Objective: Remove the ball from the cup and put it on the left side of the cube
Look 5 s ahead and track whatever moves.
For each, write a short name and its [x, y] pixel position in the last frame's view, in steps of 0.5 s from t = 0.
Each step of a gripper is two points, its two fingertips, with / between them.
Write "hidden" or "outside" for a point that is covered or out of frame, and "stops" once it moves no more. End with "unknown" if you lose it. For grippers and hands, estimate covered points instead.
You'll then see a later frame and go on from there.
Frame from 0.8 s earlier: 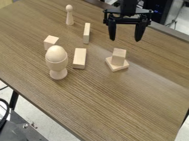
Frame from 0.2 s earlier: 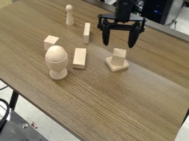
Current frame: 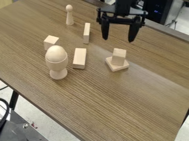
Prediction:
wooden ball: [56, 55] [56, 55] [56, 55] [56, 55] [56, 55] [56, 55] [56, 55] [56, 55] [54, 52] [51, 43] [51, 31]
black robot gripper: [105, 40]/[130, 42] [85, 26]/[110, 33] [63, 27]/[88, 33] [48, 38]/[73, 43] [43, 45]/[69, 51] [41, 49]/[66, 55] [42, 53]/[67, 59] [42, 56]/[65, 61] [41, 55]/[63, 59] [37, 46]/[60, 51] [38, 34]/[60, 38]

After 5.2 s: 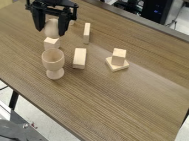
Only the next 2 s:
wooden ball: [53, 29] [47, 29] [42, 26] [36, 29] [36, 31]
black robot gripper: [40, 31]/[61, 36] [35, 31]/[54, 36] [30, 28]/[48, 33] [26, 31]/[42, 36] [26, 32]/[40, 38]

